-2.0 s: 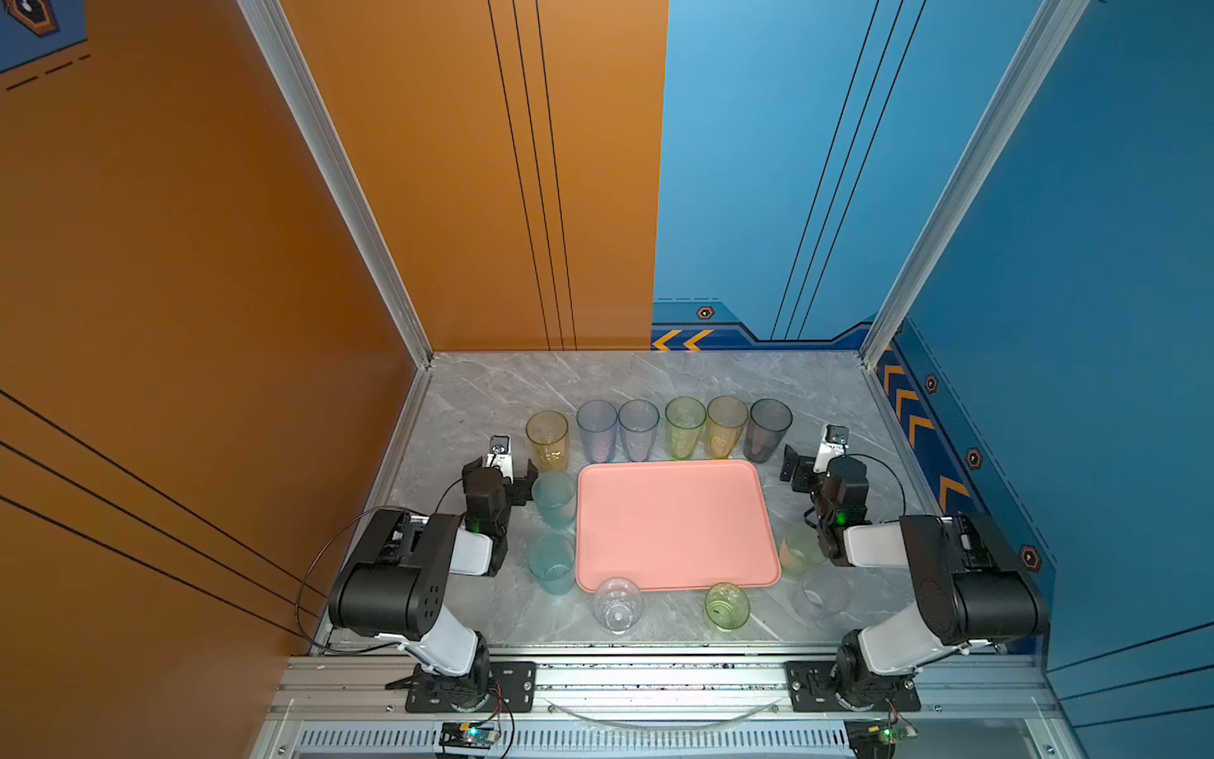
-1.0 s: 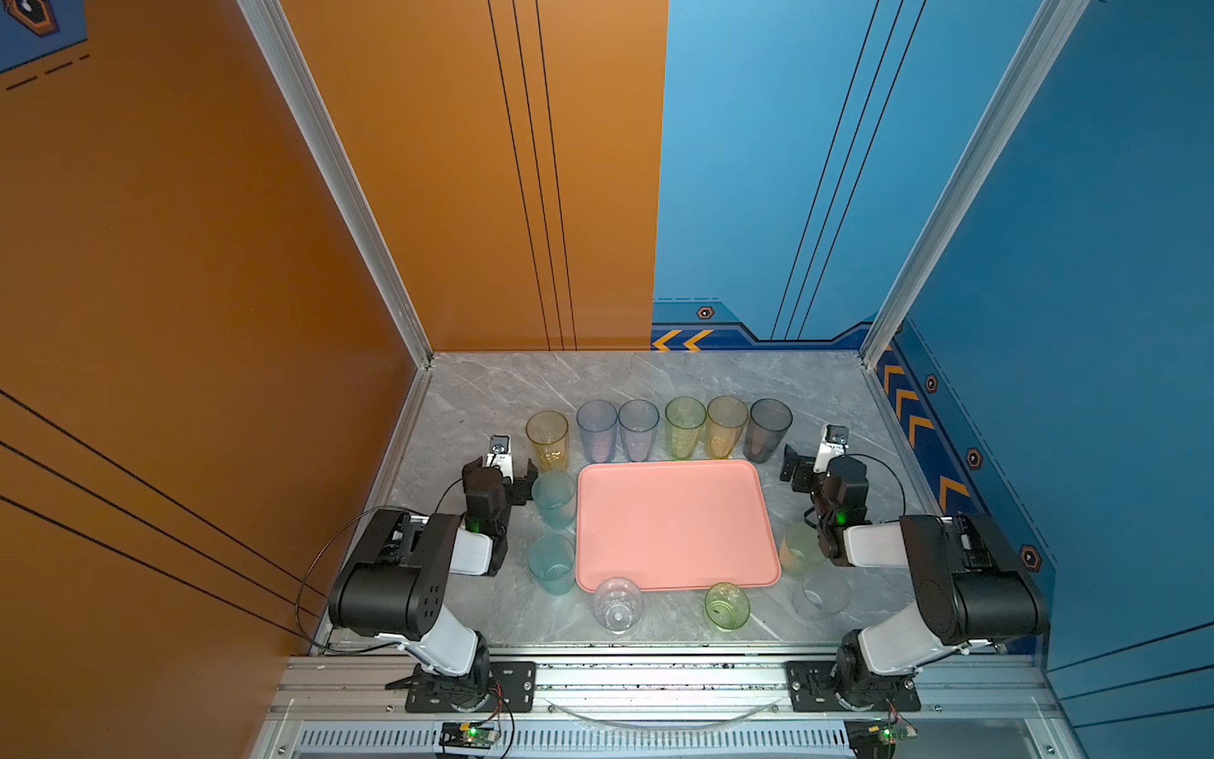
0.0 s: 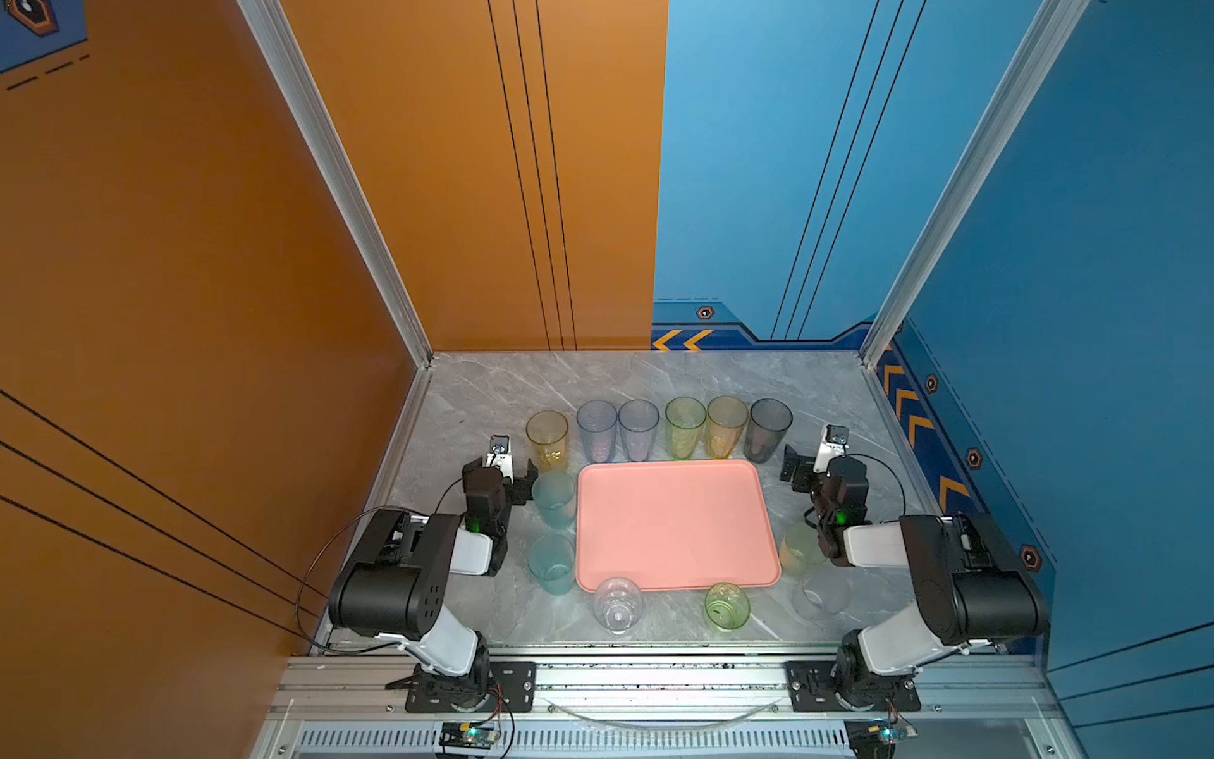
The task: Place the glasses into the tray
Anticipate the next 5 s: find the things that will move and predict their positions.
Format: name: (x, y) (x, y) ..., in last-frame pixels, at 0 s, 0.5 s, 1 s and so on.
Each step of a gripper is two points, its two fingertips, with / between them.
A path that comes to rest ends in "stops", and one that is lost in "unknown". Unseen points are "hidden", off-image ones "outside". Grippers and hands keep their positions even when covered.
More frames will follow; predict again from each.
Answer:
robot's left gripper: (484, 460)/(529, 462) (484, 460)/(529, 462) (484, 459)/(528, 461) (486, 458)/(519, 458) (462, 440)/(492, 436) (474, 407)/(498, 405) (489, 428)/(504, 428) (503, 451)/(515, 451) stops
robot's right gripper: (790, 448)/(836, 454) (790, 448)/(836, 454) (790, 448)/(836, 454) (794, 449)/(833, 454) (835, 439)/(869, 450) (834, 412)/(866, 420) (745, 501)/(769, 494) (730, 527)/(753, 518) (748, 557)/(772, 549) (753, 572)/(778, 564) (751, 586)/(773, 578)

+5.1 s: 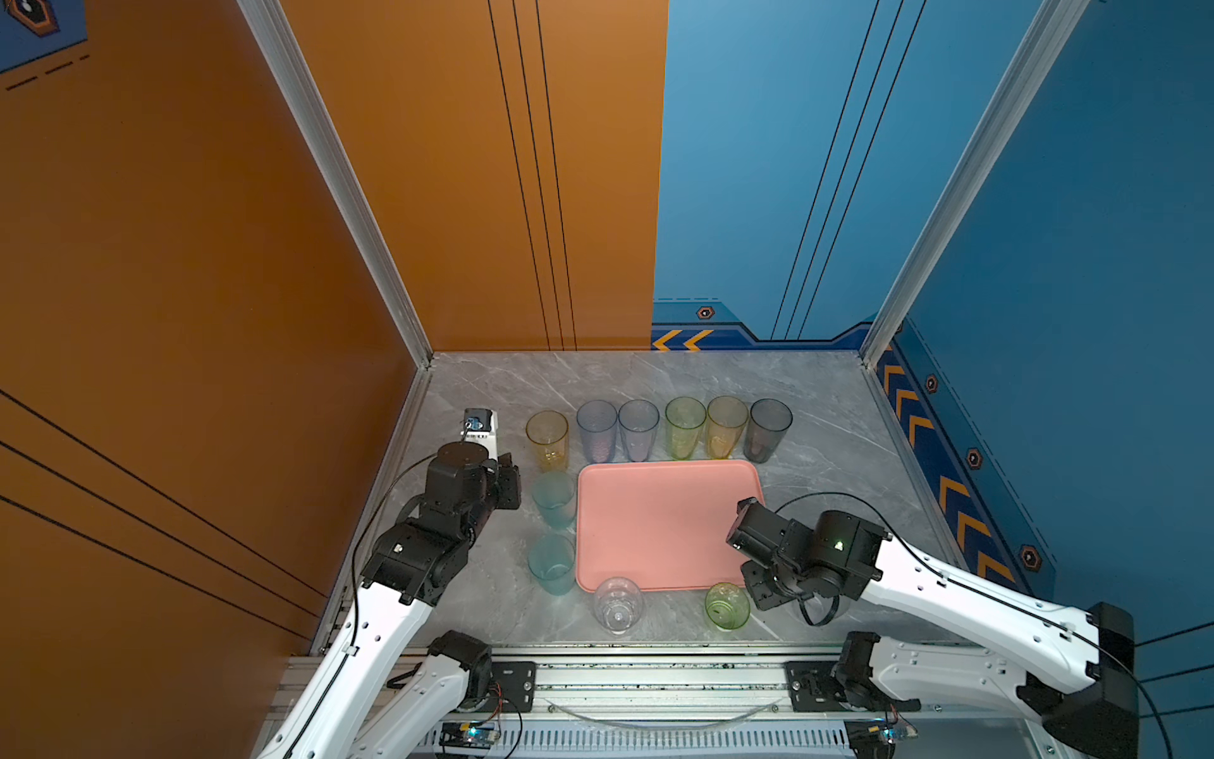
small green glass: (726, 605) (726, 605) (726, 605) (725, 605) (721, 604) (699, 574) (653, 513) (620, 491) (605, 482) stops
robot's right gripper: (751, 587)/(772, 579) (752, 597)/(768, 591) (744, 600)/(756, 595) (738, 602)/(745, 599) (741, 601)/(743, 601) (730, 584)/(731, 584) (658, 495)/(658, 495) (624, 473)/(624, 472) (620, 469)/(620, 469) stops

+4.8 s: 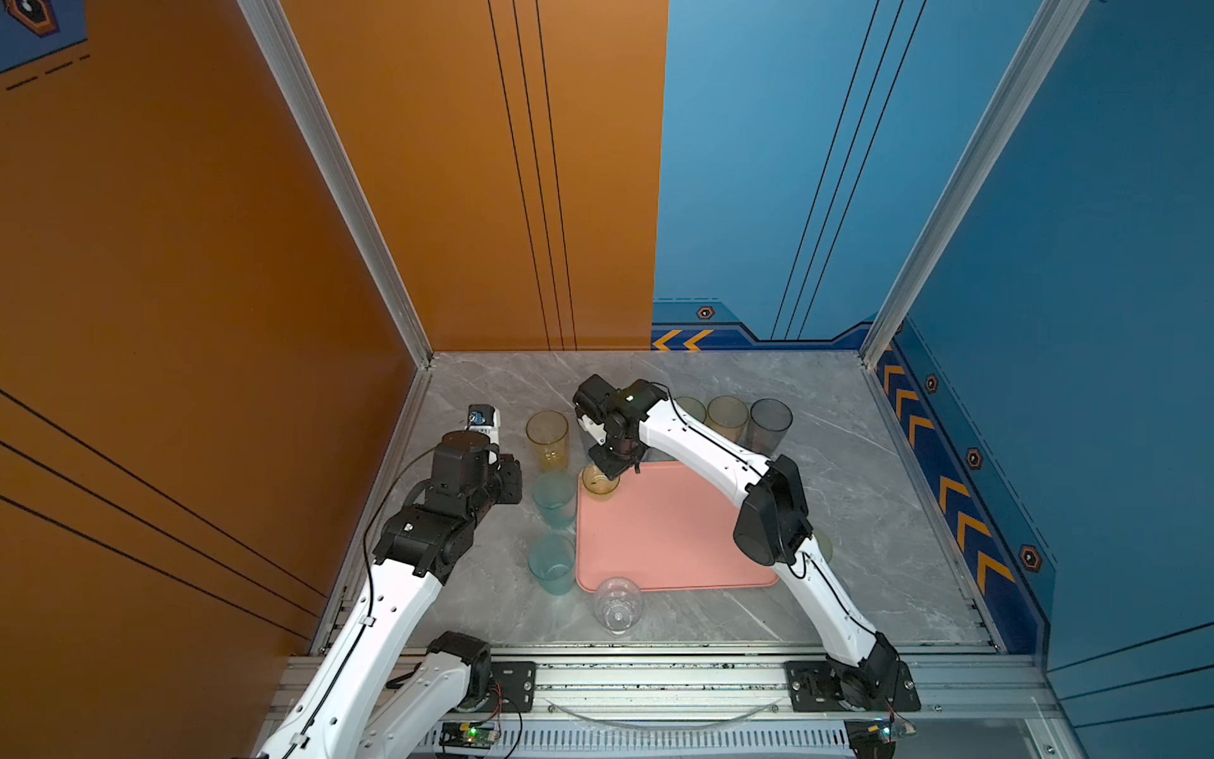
frosted pale green glass: (806, 548) (806, 548) hidden (806, 548) (806, 548) (806, 548) (806, 548) (806, 548) (805, 548) (794, 533) (764, 476)
robot's left gripper: (500, 459)/(512, 459) (500, 459)/(511, 459) (500, 459)/(511, 459) (510, 460)/(521, 460) (539, 460)/(550, 462) (547, 455)/(557, 457) stops
robot's right gripper: (615, 466)/(615, 465) (612, 470)/(616, 467) (609, 471)/(617, 465) (643, 457)/(654, 448) (812, 508)/(827, 508) (837, 544)/(850, 547) (835, 551)/(846, 554) (830, 552)/(839, 555) (826, 554)/(830, 555) (827, 554)/(827, 554) (789, 479)/(790, 479)

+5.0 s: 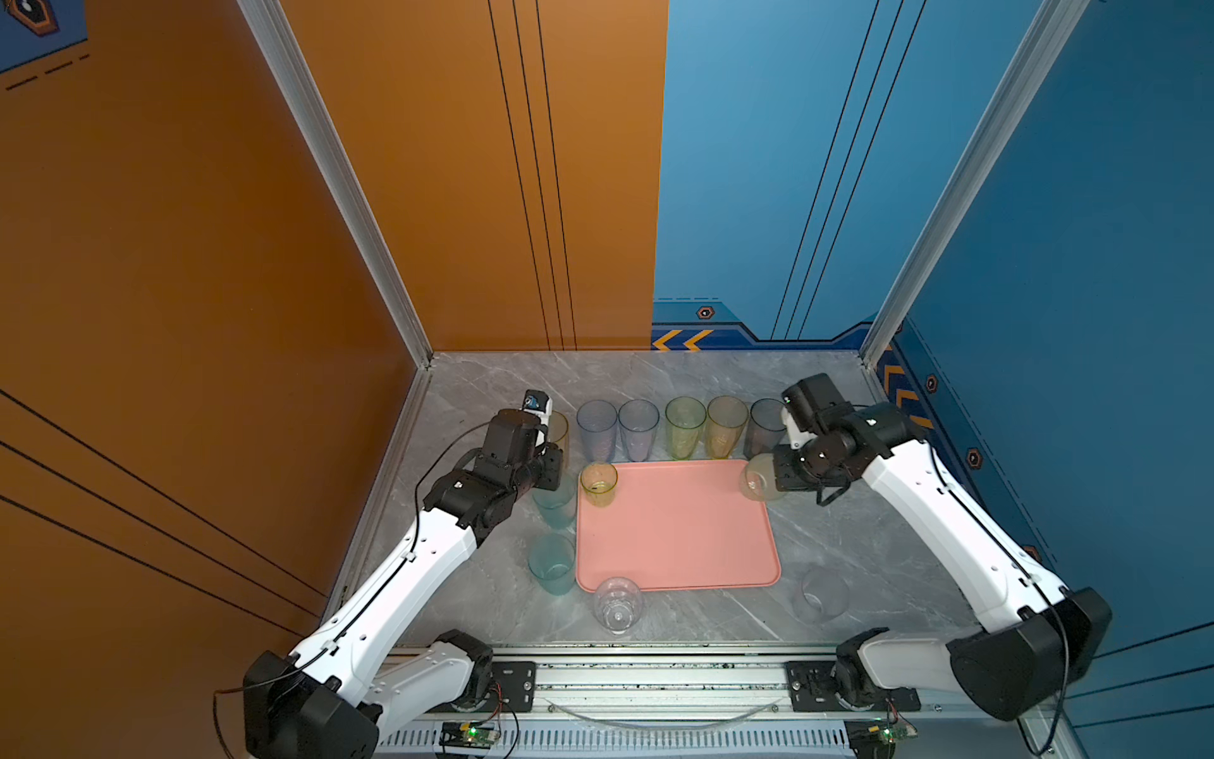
frosted pale green glass: (764, 476) (682, 475) (648, 483) stops
robot's left gripper: (544, 448)/(554, 450) (542, 448)/(552, 449) (540, 447)/(551, 449) (539, 447)/(550, 449) (539, 447)/(550, 449) (539, 447)/(550, 449) (539, 448)/(550, 449) (544, 453)/(555, 455) (650, 458)/(658, 464) (768, 531)/(772, 538) (799, 562)/(802, 568)
robot's right gripper: (789, 479)/(790, 479) (697, 469)/(697, 468) (665, 470)/(665, 470) (659, 470)/(659, 470) (658, 468)/(658, 468) (658, 466)/(663, 463) (658, 466)/(666, 461) (682, 465)/(691, 461) (802, 473)/(817, 475) (837, 475)/(852, 481) (843, 476)/(857, 483)

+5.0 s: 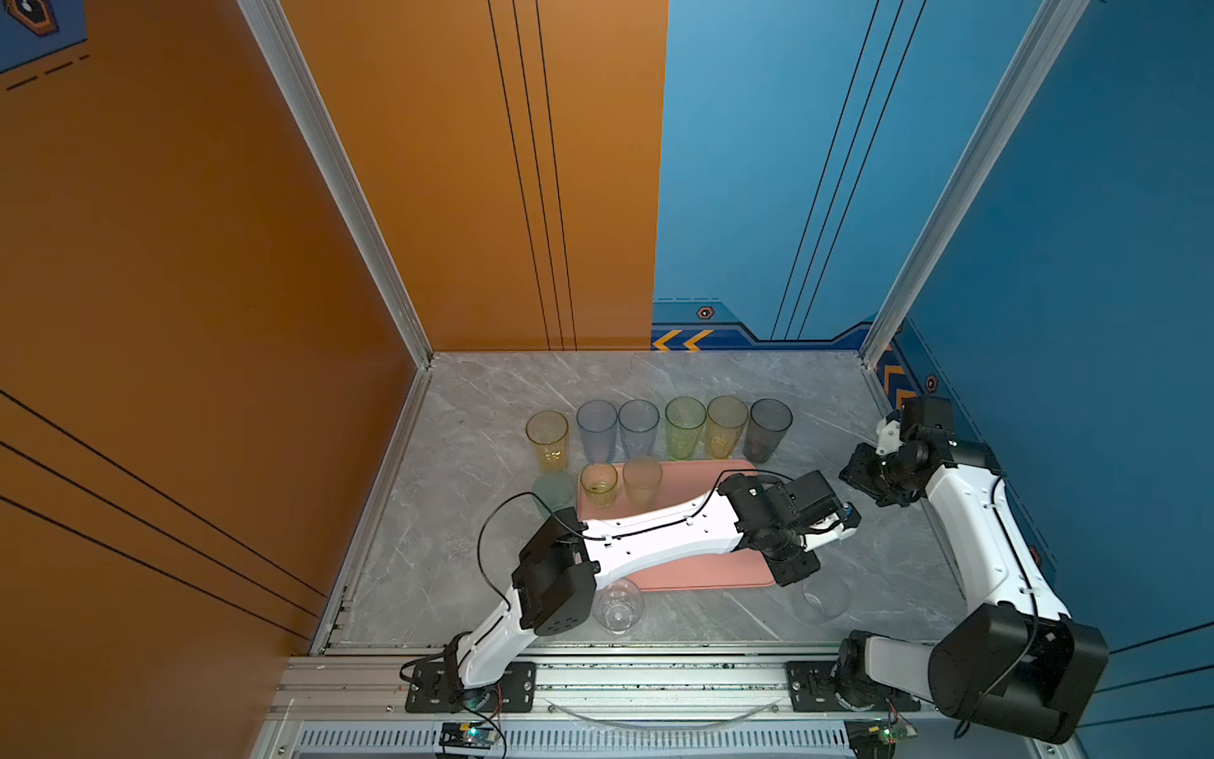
frosted colourless glass: (821, 594) (821, 594) (821, 594) (821, 594) (821, 594) (817, 593) (811, 588) (759, 522) (717, 488) (692, 486) (689, 482)
robot's left gripper: (799, 562)/(803, 568) (812, 562)/(817, 570) (812, 567)/(818, 578) (812, 568)/(818, 578) (809, 573)/(814, 582) (810, 574)/(812, 578) (807, 568)/(807, 568) (764, 499)/(764, 499) (691, 461)/(691, 461) (684, 465)/(684, 466) (680, 462)/(680, 463)
robot's right gripper: (843, 476)/(857, 483) (843, 474)/(856, 481) (845, 472)/(858, 479) (843, 472)/(856, 479) (842, 471)/(854, 479) (841, 472)/(854, 479) (840, 472)/(853, 479) (838, 471)/(851, 478) (803, 468)/(817, 472) (784, 464)/(798, 467) (779, 465)/(792, 467)

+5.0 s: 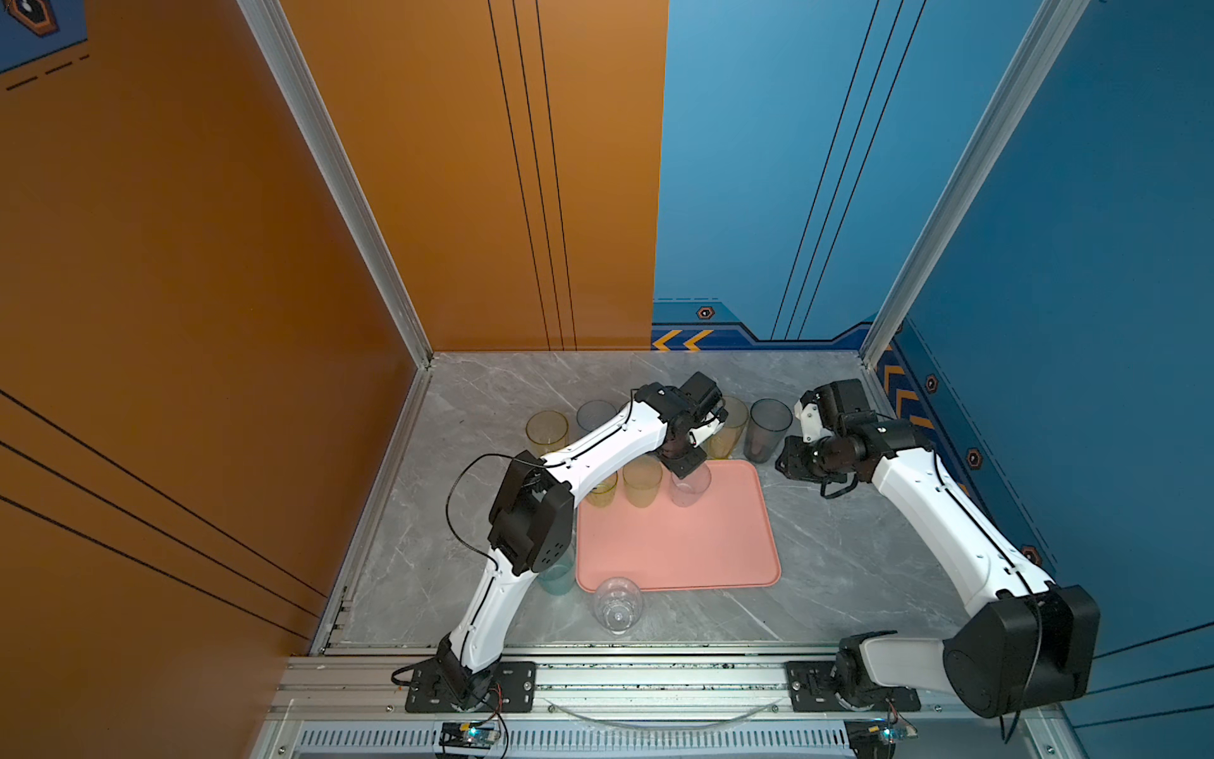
robot's left gripper: (680, 462)/(680, 463) (680, 461)/(680, 462) (677, 458)/(683, 465) (676, 458)/(682, 464) (679, 442)/(685, 449) (587, 430)/(595, 434) (555, 449)/(565, 451) stops
robot's right gripper: (779, 465)/(792, 467) (777, 464)/(790, 466) (776, 464)/(789, 466) (775, 464)/(789, 466) (776, 464)/(792, 466) (730, 490)/(743, 487) (670, 569)/(679, 564) (639, 579)/(645, 574) (630, 590)/(636, 585) stops

